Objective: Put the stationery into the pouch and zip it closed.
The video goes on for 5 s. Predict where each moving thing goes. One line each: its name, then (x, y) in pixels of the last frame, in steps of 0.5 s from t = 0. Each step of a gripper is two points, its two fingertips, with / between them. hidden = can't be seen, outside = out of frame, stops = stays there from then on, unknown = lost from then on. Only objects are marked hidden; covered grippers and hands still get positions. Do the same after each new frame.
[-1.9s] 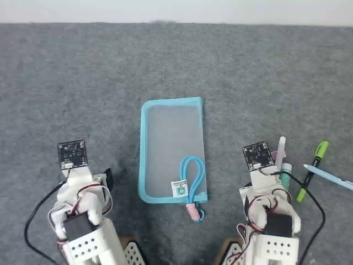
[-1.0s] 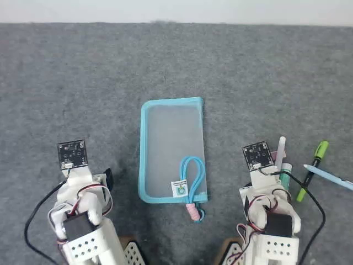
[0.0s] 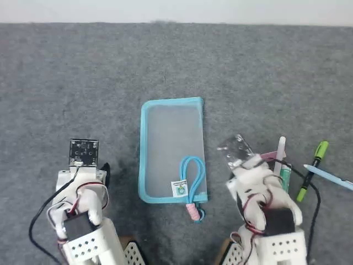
blue mesh zipper pouch: (173, 150) (173, 150) (168, 143) (161, 136) (159, 133) stops
green and white glue stick: (283, 185) (283, 185) (283, 185) (283, 185) (283, 185) (283, 185) (283, 185) (283, 185) (283, 184) (279, 180) (276, 176)
white pen: (277, 173) (277, 173) (277, 173) hidden hidden (277, 173) (277, 173) (277, 173) (276, 172) (270, 168) (265, 165)
green and black highlighter: (312, 171) (312, 171) (312, 171) (312, 171) (312, 171) (312, 171) (312, 171) (309, 170) (305, 168) (296, 160) (288, 155)
right gripper: (232, 174)/(239, 171) (193, 206)/(197, 197) (191, 186)/(196, 178) (212, 160)/(220, 154) (246, 152)/(255, 147) (315, 173)/(325, 166) (321, 182)/(333, 172) (322, 174)/(333, 170) (321, 167)/(330, 167) (310, 158)/(319, 160) (301, 150)/(310, 152)

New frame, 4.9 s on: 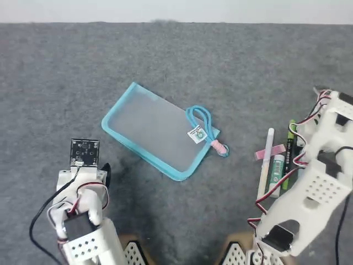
green and white glue stick: (276, 176) (276, 176) hidden hidden hidden hidden hidden hidden (269, 151) (247, 155) (247, 155)
white pen: (265, 165) (265, 165) (265, 165) hidden hidden hidden (301, 171) (297, 168) hidden (298, 168) hidden
green and black highlighter: (288, 155) (288, 155) hidden (308, 164) (319, 167) hidden (318, 168) (318, 168) hidden (318, 168) (318, 168)
right gripper: (302, 152)/(311, 154) (298, 142)/(309, 144) (258, 153)/(270, 153) (281, 162)/(292, 161) (293, 162)/(304, 164) (293, 172)/(305, 174) (301, 172)/(313, 176) (303, 165)/(313, 168) (264, 142)/(275, 142) (240, 144)/(252, 143) (277, 158)/(292, 158)

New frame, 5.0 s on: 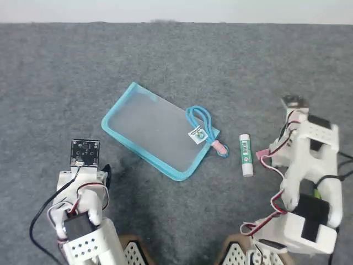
pink eraser: (270, 152) (270, 152) (270, 152) (271, 152) (271, 152) hidden hidden hidden hidden (302, 165) hidden
right gripper: (277, 158)/(292, 158) (290, 178)/(305, 176) (285, 152)/(299, 152) (262, 146)/(280, 147) (263, 149)/(282, 151) (263, 155)/(279, 152) (266, 161)/(278, 152) (278, 157)/(291, 153) (290, 152)/(304, 154) (273, 140)/(290, 142) (244, 149)/(258, 148)

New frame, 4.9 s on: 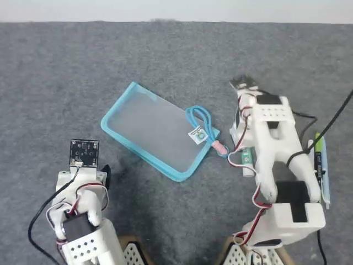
blue mesh zipper pouch: (160, 132) (160, 132) (160, 132) (160, 132) (160, 132) (160, 132) (161, 132) (161, 132) (163, 133) (168, 137) (169, 137)
green and white glue stick: (247, 155) (269, 154) (287, 160) stops
right gripper: (240, 148)/(254, 146) (263, 153)/(275, 153) (275, 158)/(292, 157) (240, 152)/(255, 148) (214, 148)/(227, 142) (224, 156)/(237, 150) (234, 165)/(247, 158) (205, 143)/(218, 137) (204, 160)/(213, 155) (220, 175)/(228, 170) (222, 170)/(232, 164)

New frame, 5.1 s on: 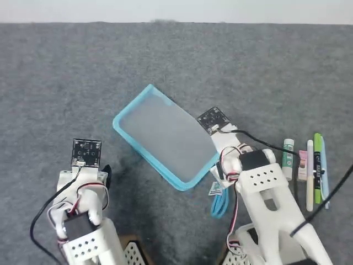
blue mesh zipper pouch: (169, 137) (169, 137) (168, 137) (161, 134) (154, 134) (152, 133) (150, 132) (149, 133) (154, 133) stops
left gripper: (101, 166)/(109, 165) (101, 166)/(109, 165) (101, 166)/(109, 165) (101, 166)/(109, 165) (101, 166)/(109, 165) (98, 156)/(110, 154) (96, 142)/(113, 140) (99, 144)/(121, 145) (100, 148)/(121, 148) stops
right gripper: (221, 168)/(232, 162) (222, 166)/(235, 161) (224, 168)/(232, 165) (217, 160)/(223, 157) (207, 156)/(214, 152) (204, 152)/(210, 148) (203, 147)/(210, 143) (204, 150)/(210, 145) (215, 159)/(223, 154) (216, 158)/(223, 154) (217, 154)/(224, 150)

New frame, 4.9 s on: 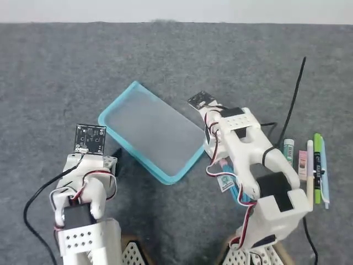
blue mesh zipper pouch: (154, 133) (154, 131) (155, 128) (141, 125) (142, 118) (160, 108) (156, 116) (152, 112) (151, 112) (147, 109) (146, 107)
left gripper: (101, 148)/(121, 148) (107, 145)/(129, 148) (107, 131)/(132, 134) (127, 133)/(154, 136) (134, 133)/(160, 136) (120, 122)/(148, 125) (119, 134)/(144, 140) (138, 147)/(163, 156) (145, 146)/(168, 156) (148, 144)/(160, 148) (149, 143)/(155, 144)
right gripper: (217, 157)/(224, 153) (217, 144)/(224, 140) (214, 135)/(221, 132) (195, 126)/(202, 122) (187, 142)/(193, 137) (191, 174)/(197, 169) (190, 163)/(196, 158) (181, 151)/(187, 146) (178, 155)/(183, 150) (178, 160)/(183, 155) (184, 160)/(189, 155)

